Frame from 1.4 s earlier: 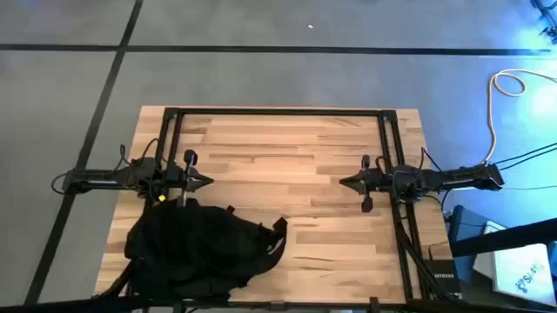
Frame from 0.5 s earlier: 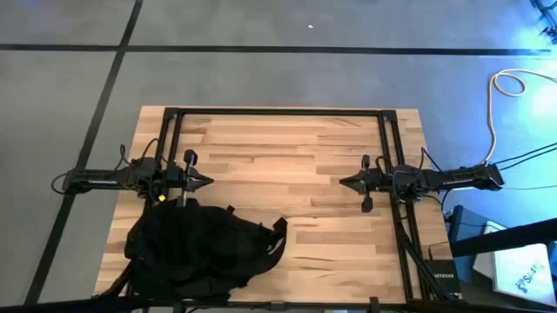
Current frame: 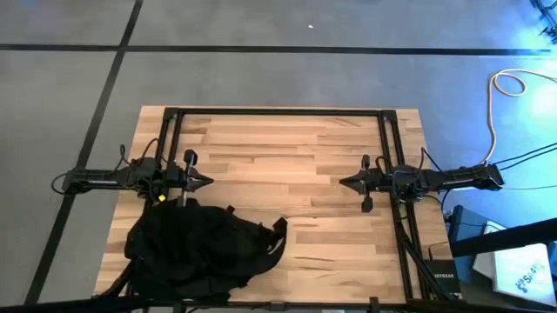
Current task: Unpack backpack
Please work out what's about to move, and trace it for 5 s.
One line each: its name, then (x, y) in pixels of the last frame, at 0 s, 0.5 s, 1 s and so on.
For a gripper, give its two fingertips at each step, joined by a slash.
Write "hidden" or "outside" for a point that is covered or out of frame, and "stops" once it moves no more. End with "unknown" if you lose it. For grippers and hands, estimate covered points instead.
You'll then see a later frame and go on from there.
robot's right gripper: (339, 182)/(339, 182) (339, 182)/(339, 182) (339, 183)/(339, 183) (339, 181)/(339, 181) (339, 182)/(339, 182) (339, 180)/(339, 180) (339, 177)/(339, 177) (337, 175)/(339, 164) (316, 193)/(316, 176) (294, 213)/(291, 196) (286, 228)/(279, 211)

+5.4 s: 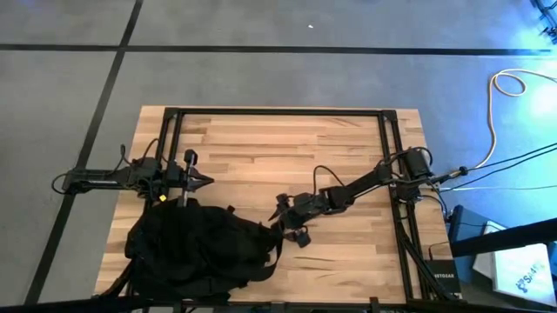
black backpack: (198, 250) (198, 250) (198, 250) (198, 250) (204, 245) (211, 239) (214, 237) (233, 227) (255, 215) (271, 210) (271, 210)
robot's right gripper: (276, 237)/(269, 221) (273, 245)/(264, 228) (271, 242)/(266, 232) (267, 238)/(267, 237) (274, 227)/(274, 227) (292, 201)/(292, 200) (307, 190)/(307, 190) (328, 177)/(328, 177) (359, 166)/(359, 166) (375, 161)/(375, 161) (363, 167)/(366, 164)

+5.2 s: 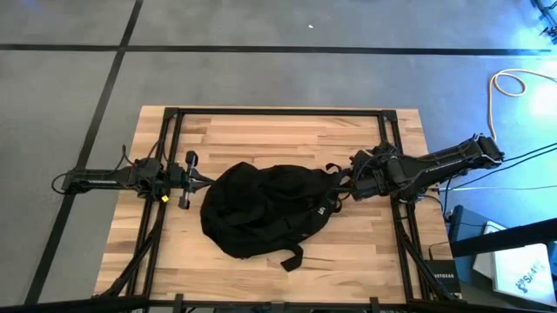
black backpack: (271, 210) (271, 210) (271, 210) (271, 210) (271, 210) (273, 209) (277, 207) (287, 200) (294, 195) (296, 195) (290, 204)
robot's right gripper: (357, 162)/(366, 151) (303, 195)/(306, 174) (323, 217)/(324, 197) (342, 206)/(352, 191) (336, 201)/(345, 190) (339, 194)/(339, 194) (337, 185)/(337, 185) (337, 167)/(337, 167) (341, 150)/(341, 150) (342, 156)/(342, 156) (339, 168)/(339, 168)

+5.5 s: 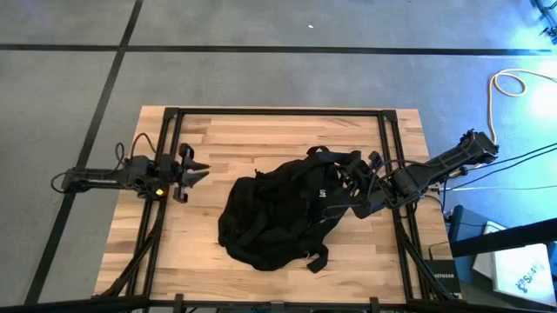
black backpack: (285, 211) (285, 211) (285, 211) (284, 211) (284, 210) (279, 210) (273, 204) (272, 204) (273, 207) stops
robot's left gripper: (211, 169)/(210, 174) (221, 175)/(217, 195) (237, 213)/(231, 232) (229, 232)/(225, 250) (231, 224)/(231, 236) (225, 226)/(225, 229) (211, 205)/(212, 208) (204, 187)/(206, 191) (205, 197)/(206, 201) (201, 203)/(202, 207) (207, 206)/(208, 210)
robot's right gripper: (339, 168)/(339, 168) (339, 168)/(339, 168) (340, 169)/(340, 169) (340, 169)/(340, 169) (340, 169)/(340, 169) (343, 174)/(343, 174) (351, 183)/(351, 183) (360, 200)/(360, 200) (369, 213)/(369, 213) (371, 209)/(371, 209) (359, 210)/(359, 210)

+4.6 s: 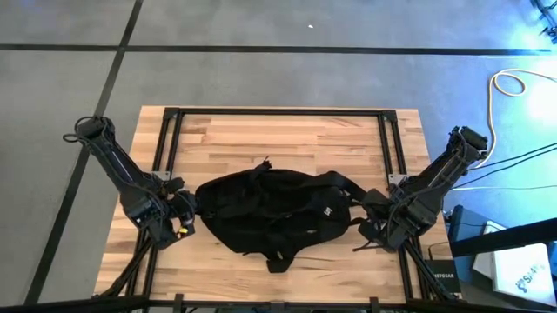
robot's left gripper: (200, 202)/(201, 206) (208, 204)/(209, 207) (208, 196)/(212, 211) (209, 192)/(213, 210) (209, 195)/(211, 215) (232, 203)/(232, 223) (255, 211)/(253, 230) (279, 223)/(273, 244) (291, 215)/(289, 235) (286, 206)/(286, 223) (286, 213)/(286, 217)
robot's right gripper: (367, 210)/(367, 210) (354, 212)/(354, 212) (343, 206)/(344, 205) (334, 209)/(341, 193) (330, 211)/(338, 192) (322, 219)/(326, 199) (318, 223)/(321, 204) stops

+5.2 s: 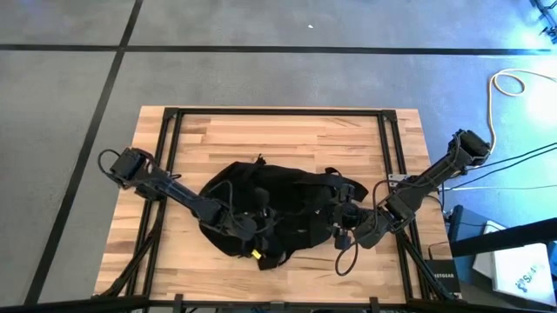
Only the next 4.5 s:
robot's left gripper: (285, 214)/(285, 215) (284, 189)/(285, 190) (279, 154)/(280, 156) (276, 156)/(276, 158) (275, 162)/(275, 163) (276, 159)/(278, 168) (273, 163)/(275, 177) (249, 201)/(249, 216) (239, 210)/(241, 224) (238, 206)/(241, 219)

